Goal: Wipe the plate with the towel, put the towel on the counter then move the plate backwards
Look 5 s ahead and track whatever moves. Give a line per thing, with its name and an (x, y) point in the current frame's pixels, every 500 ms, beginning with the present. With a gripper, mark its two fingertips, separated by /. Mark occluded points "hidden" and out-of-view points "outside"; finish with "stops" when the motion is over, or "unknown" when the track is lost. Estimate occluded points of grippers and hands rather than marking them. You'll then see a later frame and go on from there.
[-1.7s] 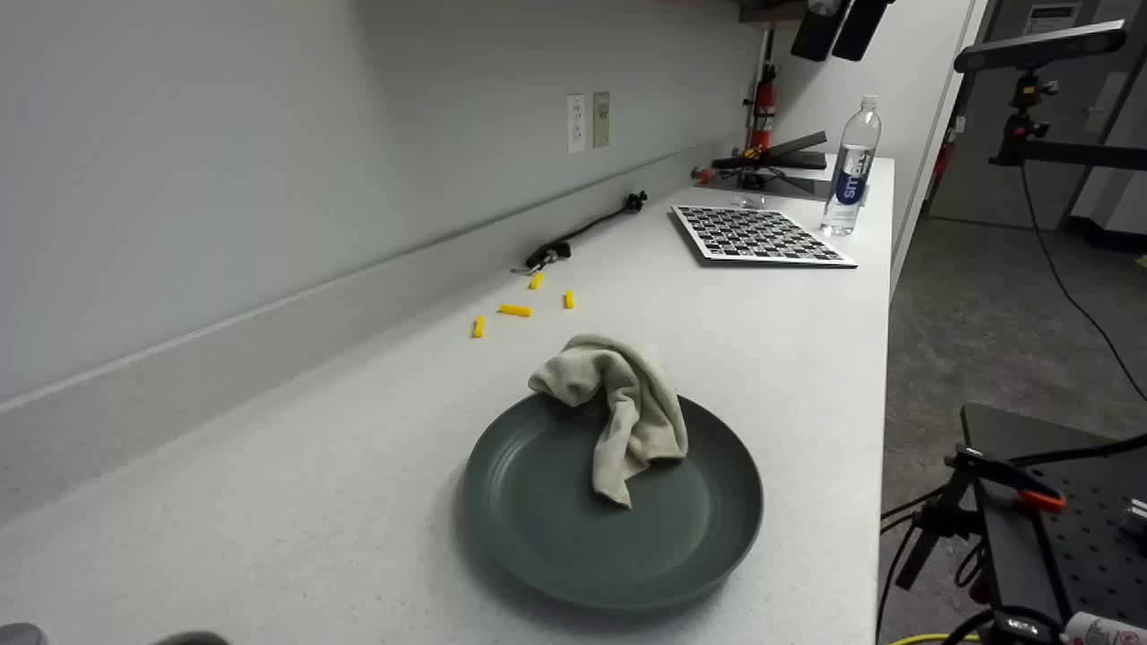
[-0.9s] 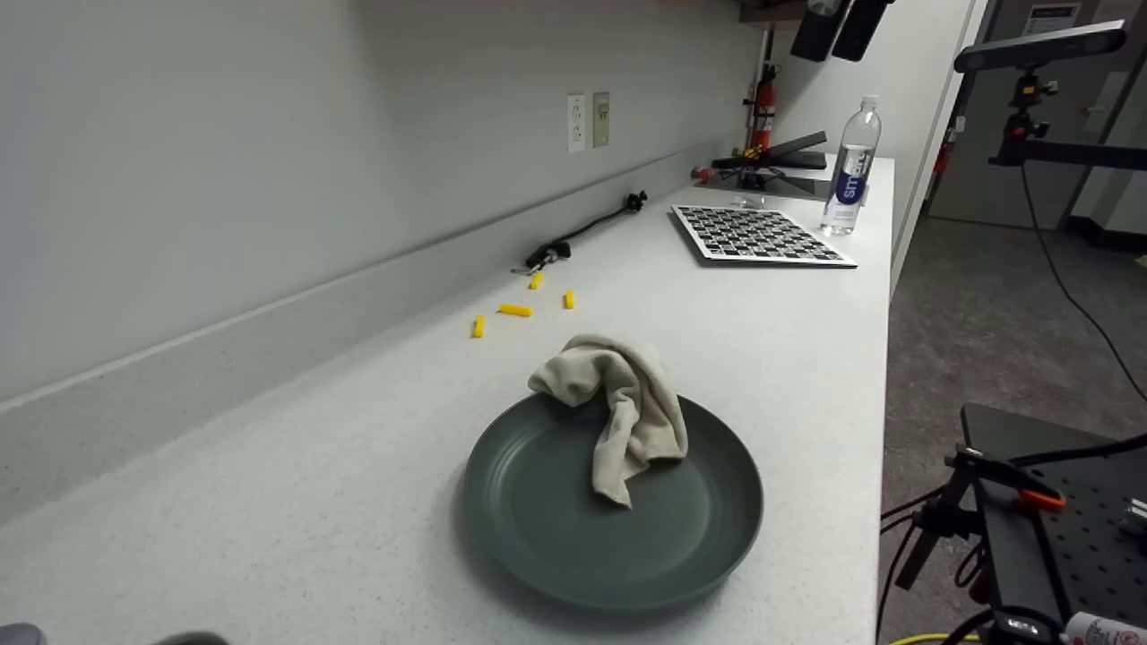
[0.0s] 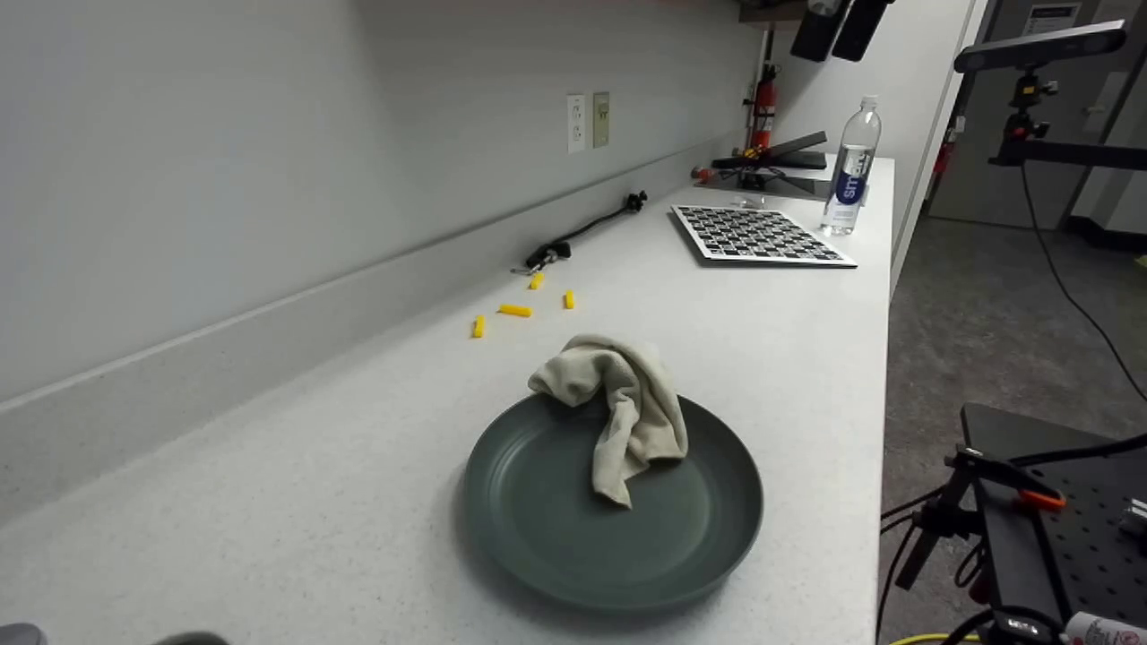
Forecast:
beige towel: (617, 405) (617, 405) (617, 405) (617, 405) (617, 405) (617, 405) (617, 405) (617, 405) (617, 402) (622, 381) (626, 360)
gripper: (844, 56)/(807, 57) (843, 56)/(806, 58) (821, 83)/(784, 89) (767, 157)/(727, 173) (710, 255)/(670, 283) (680, 317)/(639, 352) (665, 329)/(624, 364) (676, 334)/(636, 368) (681, 346)/(643, 382) (668, 367)/(650, 386) (642, 347)/(641, 348)

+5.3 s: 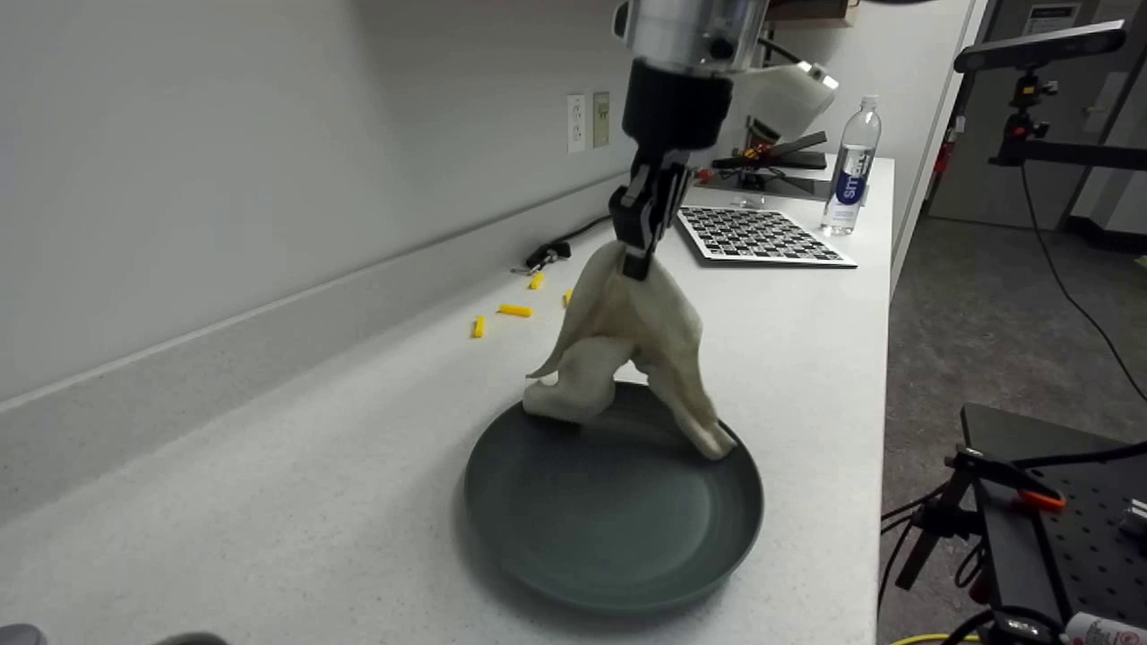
beige towel: (629, 346) (642, 302) (656, 259) (671, 228) (692, 249) (695, 285) (663, 349) (624, 412) (615, 509) stops
gripper: (636, 275)/(635, 276) (624, 155)/(623, 156) (635, 81)/(634, 81) (668, 85)/(667, 85) (695, 83)/(695, 84) (688, 137)/(687, 138) (660, 208)/(659, 209) (626, 217)/(616, 226) (639, 193)/(606, 226) (646, 176)/(603, 216) (646, 183)/(604, 224)

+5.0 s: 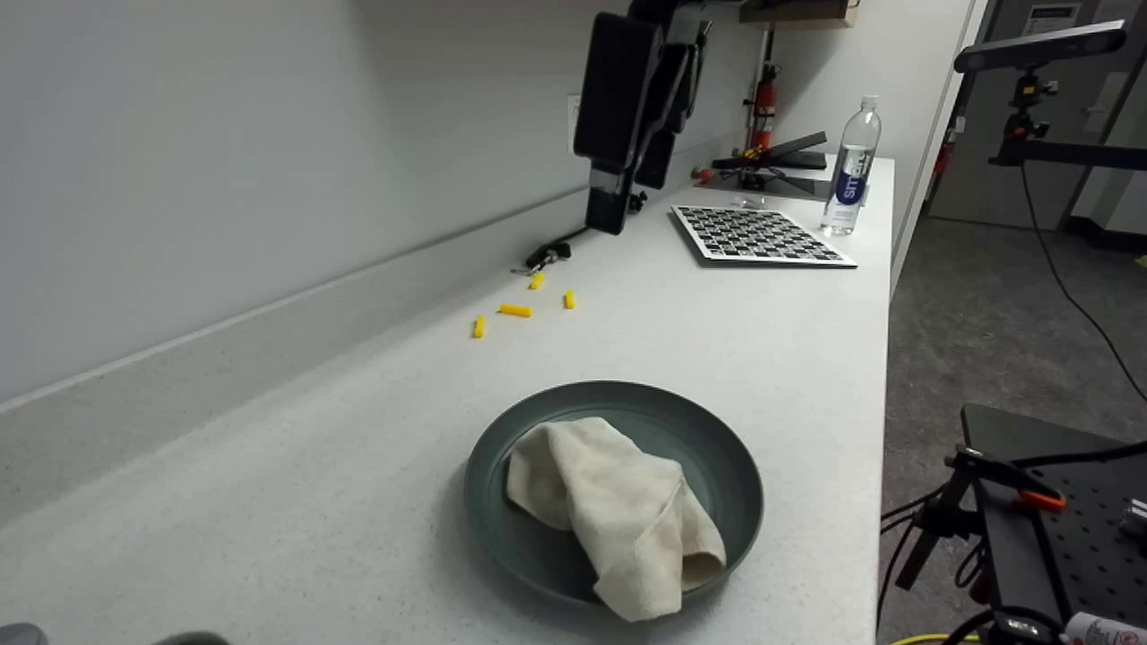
beige towel: (615, 509) (615, 509) (615, 509) (613, 509) (582, 514) (549, 509) (530, 460) (542, 413) (578, 400) (598, 423) (566, 444)
dark green plate: (613, 495) (613, 495) (613, 495) (612, 495) (601, 499) (585, 495) (567, 455) (569, 417) (587, 403) (589, 415) (583, 437)
gripper: (646, 183)/(604, 224) (648, 296)/(618, 356) (647, 411)/(624, 484) (643, 488)/(636, 520) (624, 526)/(622, 531) (566, 529)/(565, 534) (540, 452)/(539, 456) (557, 413)/(556, 416) (604, 392)/(603, 395) (628, 435)/(626, 439) (580, 456)/(578, 460)

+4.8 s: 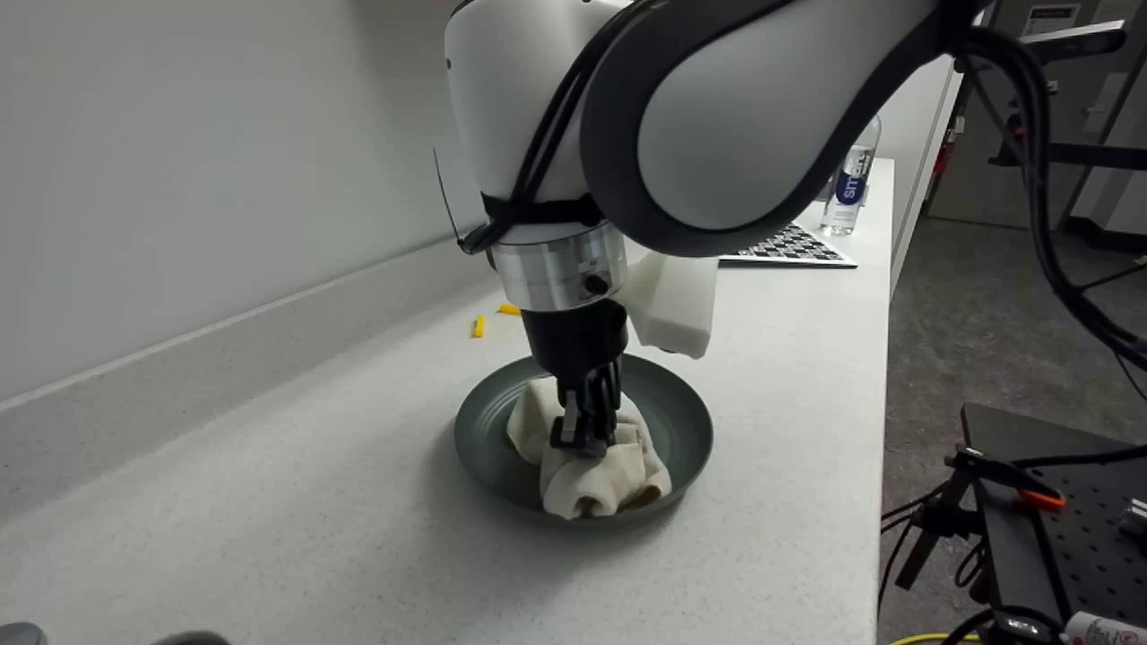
beige towel: (588, 448) (537, 436) (556, 392) (582, 414) (608, 436) (556, 446) (539, 396) (575, 381) (594, 402) stops
gripper: (607, 462)/(606, 466) (544, 424)/(542, 428) (579, 380)/(578, 383) (643, 375)/(642, 379) (638, 437)/(638, 441) (551, 431)/(550, 435) (531, 368)/(530, 371) (580, 346)/(579, 350) (614, 388)/(613, 392) (615, 401)/(609, 422) (609, 354)/(589, 411)

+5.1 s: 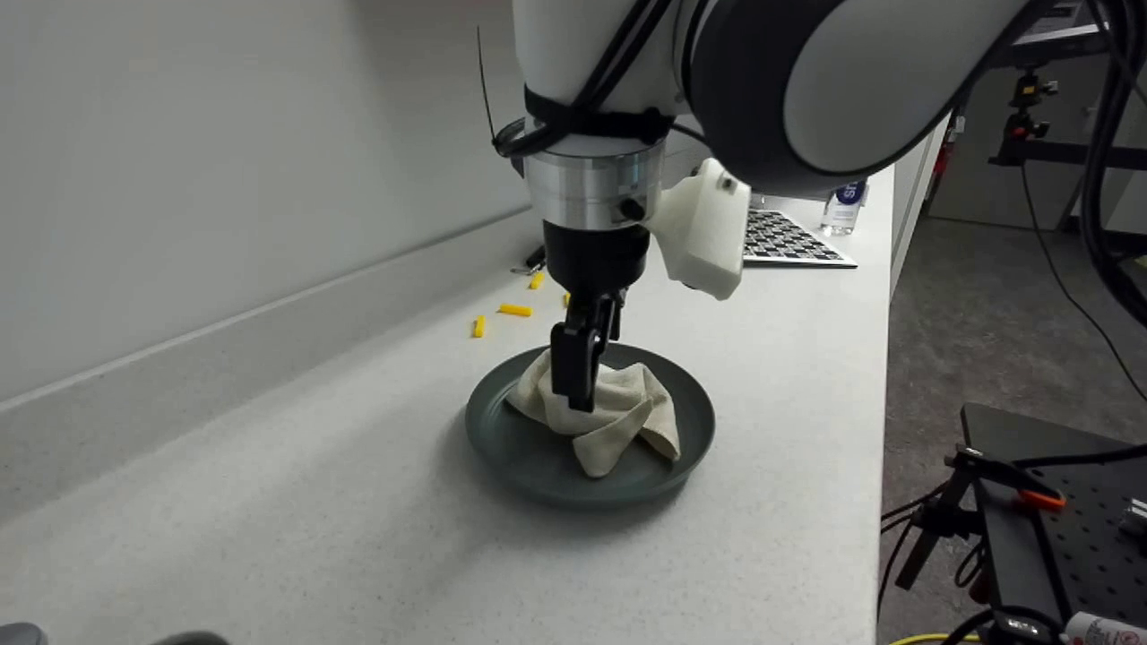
beige towel: (597, 408) (597, 409) (595, 410) (594, 407) (558, 393) (476, 361) (416, 388) (407, 463) (430, 564) stops
gripper: (607, 339)/(583, 404) (616, 341)/(592, 402) (609, 373)/(584, 432) (591, 404)/(578, 430) (562, 390)/(558, 397) (470, 334)/(465, 342) (383, 355)/(376, 365) (387, 416)/(366, 444) (408, 407)/(340, 490) (463, 388)/(403, 464) (542, 374)/(507, 420)

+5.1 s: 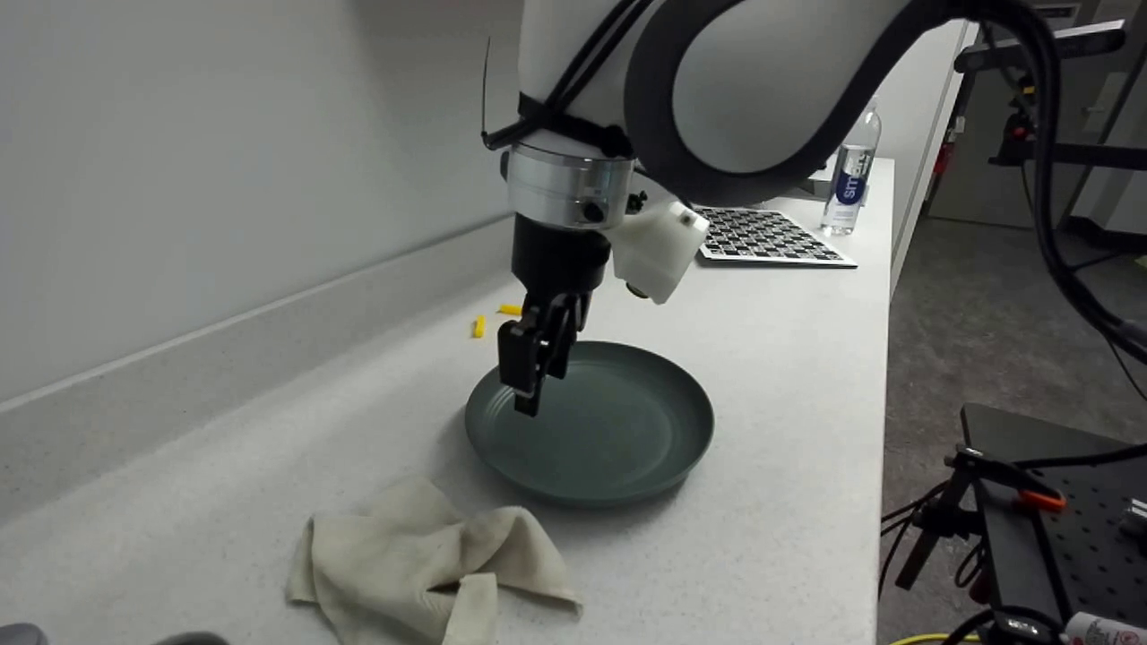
dark green plate: (590, 423) (590, 423) (597, 420) (626, 412) (671, 404) (719, 395) (738, 393) stops
gripper: (554, 375)/(527, 410) (599, 411)/(595, 417) (633, 419)/(633, 420) (668, 409)/(668, 409) (715, 399)/(714, 399) (759, 391)/(758, 392) (786, 391)/(786, 391) (790, 392)/(790, 392) (766, 377)/(765, 377) (758, 376)/(758, 376) (754, 377)/(754, 377)

